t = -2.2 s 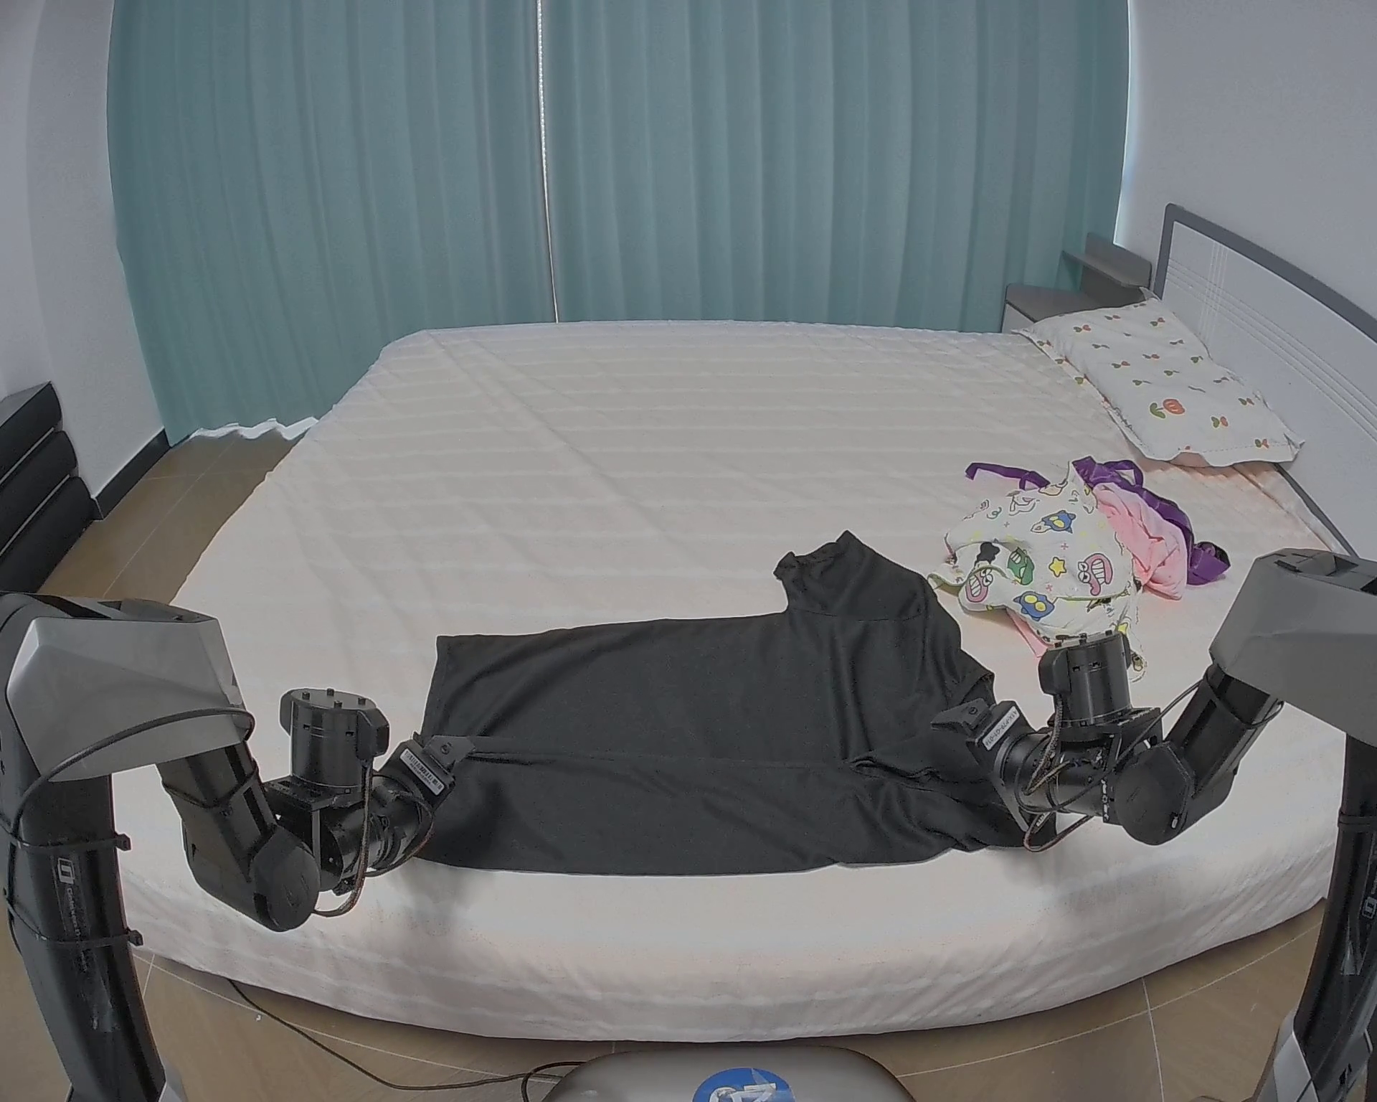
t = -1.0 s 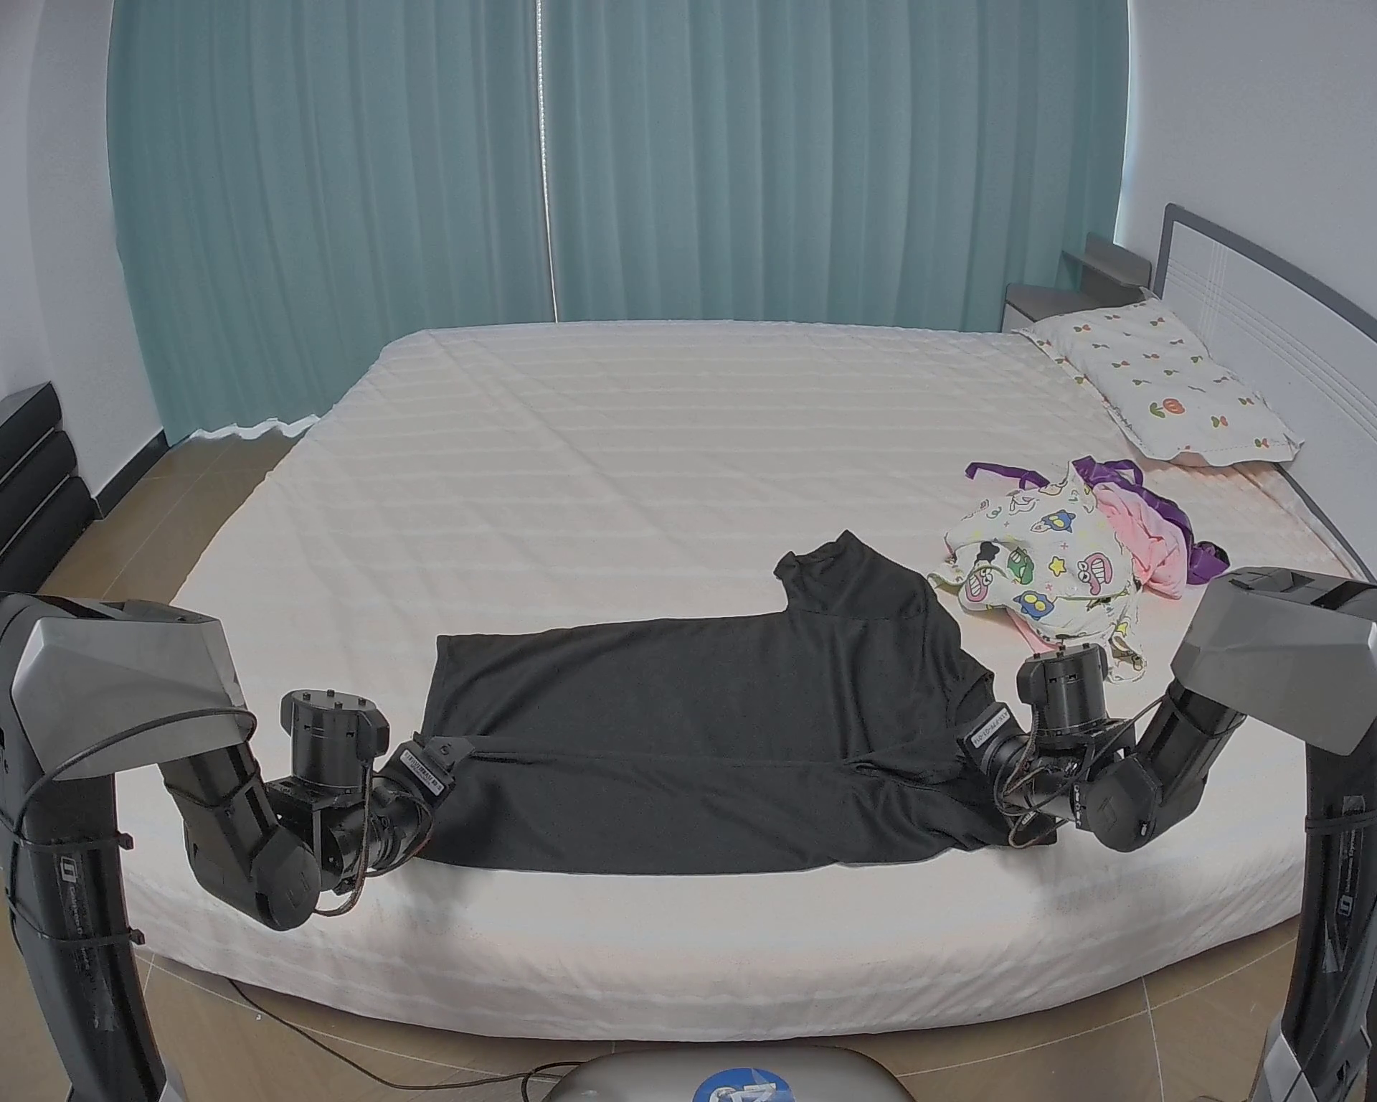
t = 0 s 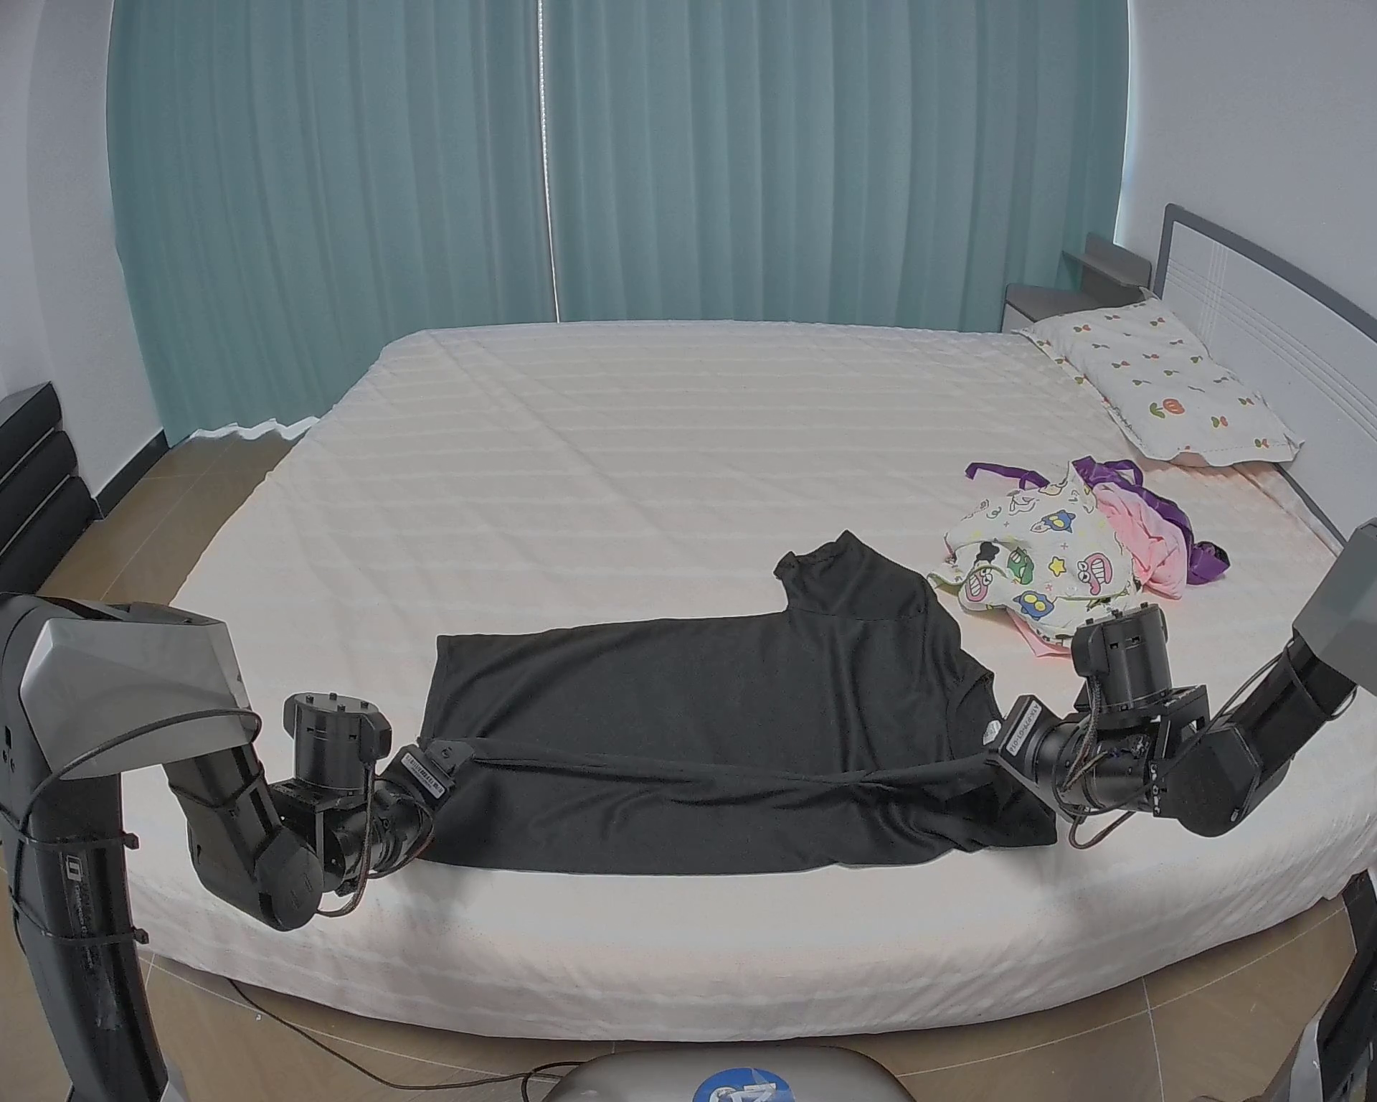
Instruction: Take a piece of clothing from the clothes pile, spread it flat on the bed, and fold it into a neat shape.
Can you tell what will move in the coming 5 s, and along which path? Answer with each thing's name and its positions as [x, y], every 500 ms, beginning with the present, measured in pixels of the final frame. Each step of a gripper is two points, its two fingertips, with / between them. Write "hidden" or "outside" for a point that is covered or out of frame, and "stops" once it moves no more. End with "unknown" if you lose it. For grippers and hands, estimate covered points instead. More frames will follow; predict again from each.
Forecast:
robot's right gripper: [996, 755]/[999, 758] [971, 754]/[1045, 801] [972, 726]/[1036, 778] [972, 715]/[1028, 770] [978, 721]/[1005, 749] [1003, 742]/[1006, 745] [974, 693]/[1021, 750] [977, 713]/[1004, 747] [1002, 731]/[1004, 734] [991, 715]/[1028, 763] [960, 735]/[1015, 793]

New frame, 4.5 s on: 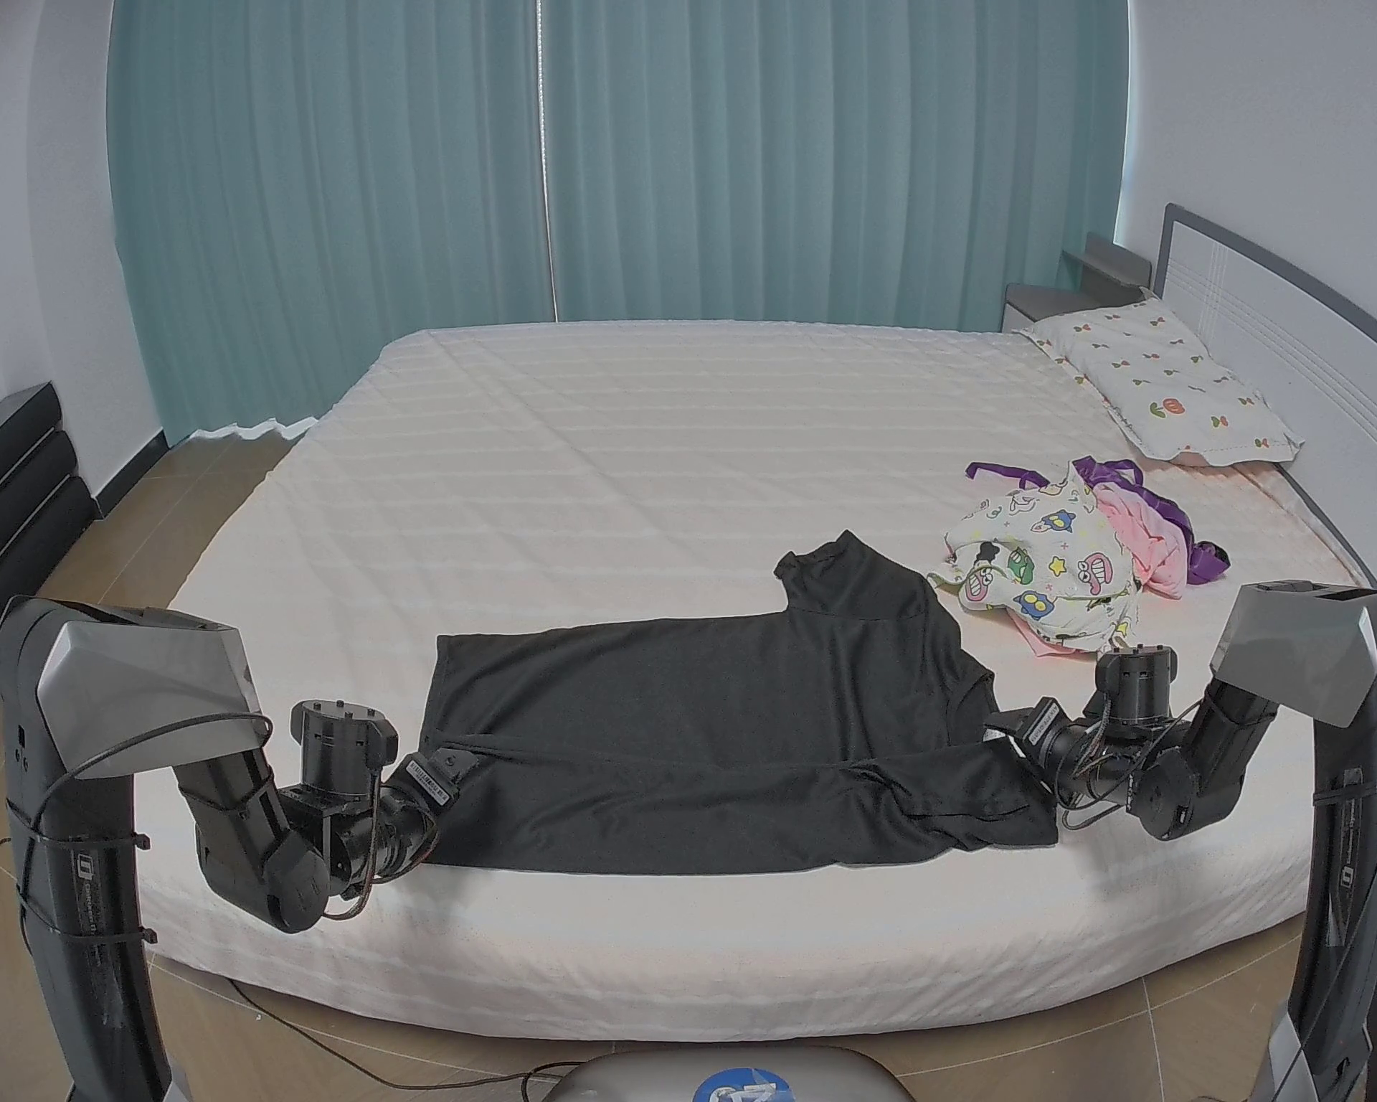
black T-shirt: [744, 736] [744, 736] [744, 736] [744, 736] [744, 752] [744, 765] [744, 792] stops
robot's left gripper: [417, 828]/[473, 761] [417, 826]/[473, 759] [418, 827]/[473, 760] [418, 815]/[472, 747] [380, 822]/[445, 764] [367, 791]/[433, 729] [373, 790]/[437, 727] [379, 775]/[442, 713] [397, 664]/[470, 623] [407, 690]/[483, 665] [433, 693]/[452, 686]
robot's right gripper: [991, 715]/[1028, 763] [960, 735]/[1015, 793] [985, 718]/[1039, 778] [983, 705]/[1036, 767] [981, 707]/[1032, 770] [978, 714]/[1030, 775] [976, 719]/[1028, 780] [976, 719]/[1028, 780] [972, 724]/[1025, 784] [968, 730]/[1022, 789] [968, 711]/[1021, 770]

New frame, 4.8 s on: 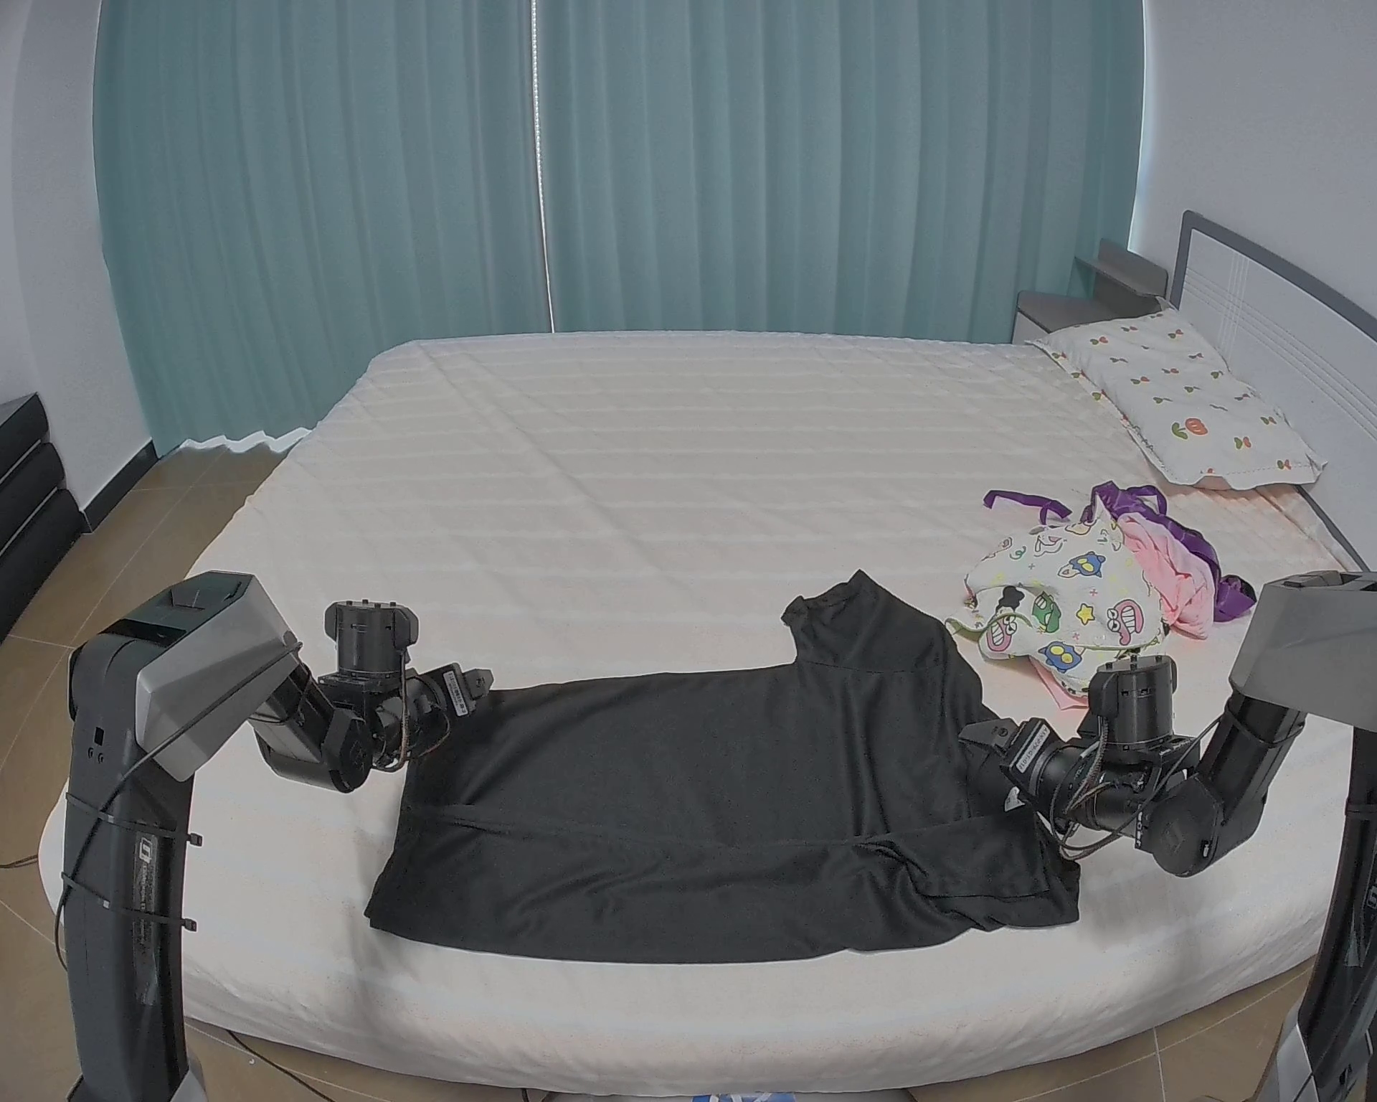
black T-shirt: [744, 803] [741, 801] [738, 799] [737, 798] [736, 797] [734, 794] [729, 789] [724, 784] [726, 804] [729, 829] [731, 835]
robot's left gripper: [415, 702]/[484, 679] [423, 683]/[428, 681] [417, 670]/[422, 668] [411, 666]/[415, 664] [411, 663]/[416, 661] [406, 655]/[411, 653] [402, 644]/[407, 642] [396, 641]/[401, 639] [385, 678]/[389, 676] [380, 727]/[384, 725] [381, 780]/[385, 779]
robot's right gripper: [968, 727]/[1022, 786] [953, 674]/[1011, 730] [930, 578]/[996, 616] [912, 613]/[973, 639] [904, 619]/[943, 637] [948, 599]/[951, 601] [972, 591]/[976, 593] [985, 594]/[988, 596] [1000, 642]/[1004, 644] [1012, 717]/[1016, 718] [1019, 765]/[1023, 766]

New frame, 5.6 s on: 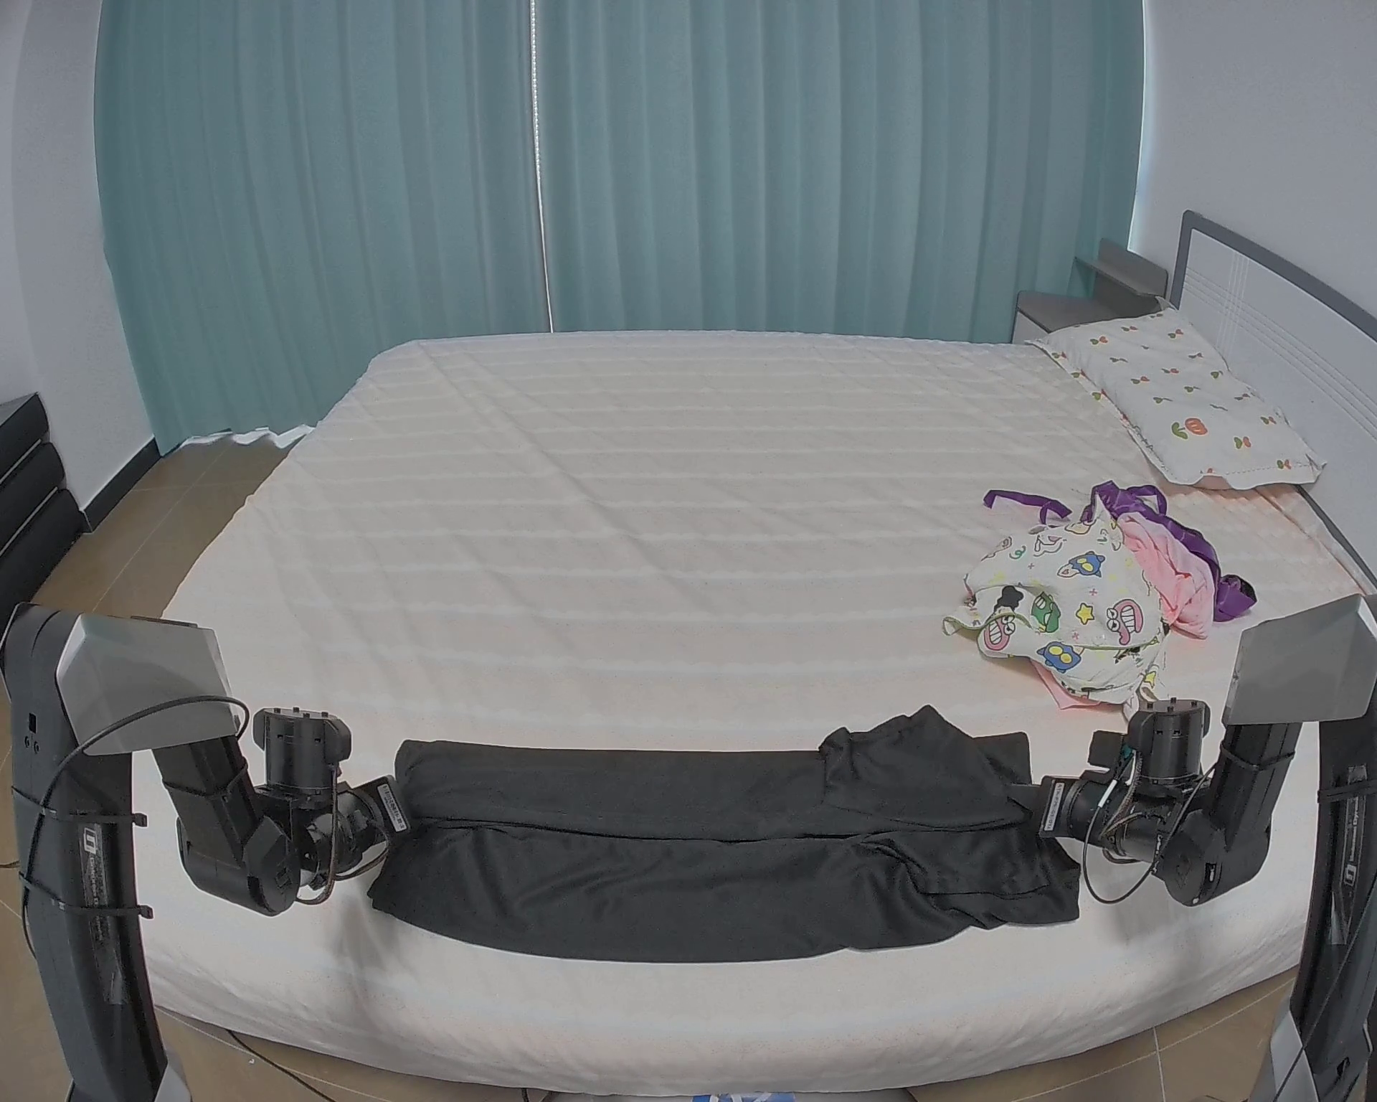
robot's left gripper: [374, 809]/[401, 799] [347, 817]/[416, 774] [382, 839]/[431, 766] [397, 847]/[446, 773] [400, 850]/[449, 777] [400, 854]/[450, 781] [401, 857]/[451, 785] [401, 858]/[452, 786] [383, 843]/[430, 769] [364, 822]/[416, 754] [386, 818]/[424, 774]
robot's right gripper: [1012, 784]/[1036, 786] [1000, 736]/[1060, 759] [941, 707]/[996, 746] [944, 709]/[997, 748] [932, 725]/[985, 762] [943, 725]/[996, 761] [965, 748]/[976, 755] [992, 771]/[995, 773] [998, 787]/[1001, 788] [975, 768]/[1033, 795] [983, 756]/[1040, 785]

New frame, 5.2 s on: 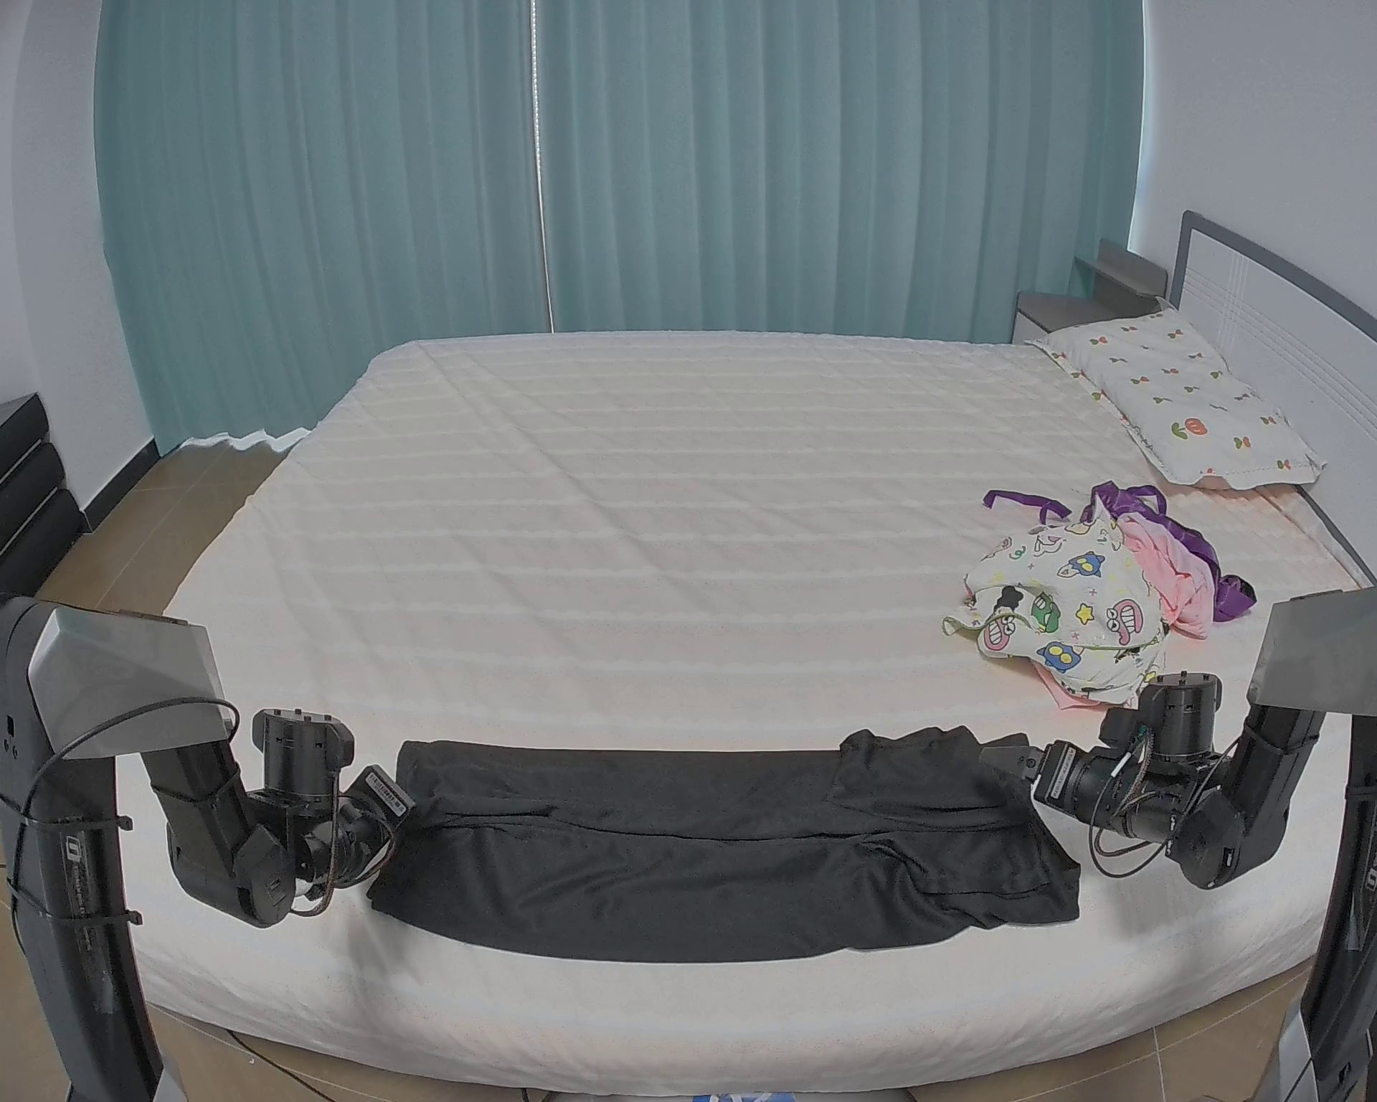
robot's left gripper: [393, 815]/[397, 810] [371, 790]/[374, 786] [374, 789]/[377, 785] [374, 789]/[377, 785] [374, 788]/[377, 785] [374, 788]/[377, 784] [373, 787]/[376, 784] [374, 787]/[377, 784] [369, 740]/[372, 736] [358, 698]/[360, 693] [368, 800]/[371, 797]
robot's right gripper: [991, 745]/[1047, 776] [990, 727]/[1046, 763] [986, 766]/[1046, 803] [982, 790]/[1043, 826] [982, 781]/[1046, 817] [963, 800]/[1033, 836] [951, 783]/[1018, 830] [987, 798]/[991, 801] [993, 748]/[996, 752] [1009, 705]/[1012, 708] [1009, 783]/[1013, 786]

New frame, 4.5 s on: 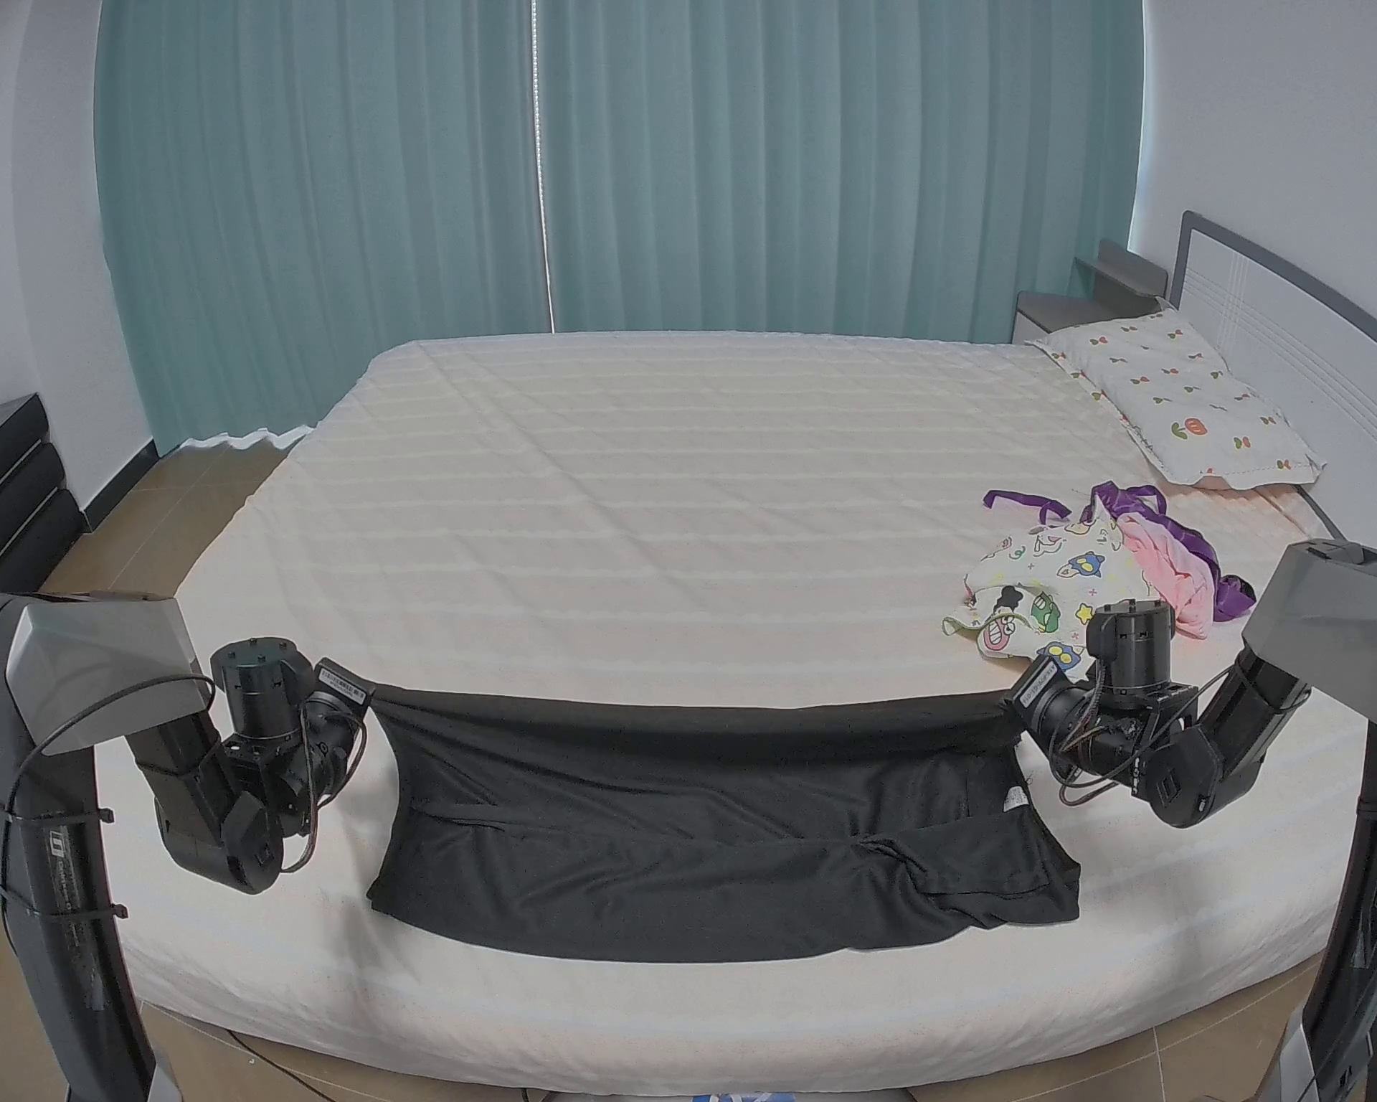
robot's left gripper: [358, 698]/[360, 693] [368, 800]/[371, 797] [375, 824]/[384, 817] [309, 790]/[376, 737] [369, 747]/[437, 705] [395, 755]/[441, 729] [401, 730]/[405, 727] [369, 745]/[430, 700] [357, 828]/[422, 779] [351, 859]/[418, 811] [374, 847]/[444, 798]
robot's right gripper: [1009, 705]/[1012, 708] [1009, 783]/[1013, 786] [1006, 798]/[1016, 803] [996, 739]/[1065, 782] [994, 736]/[1061, 780] [985, 749]/[1054, 792] stops

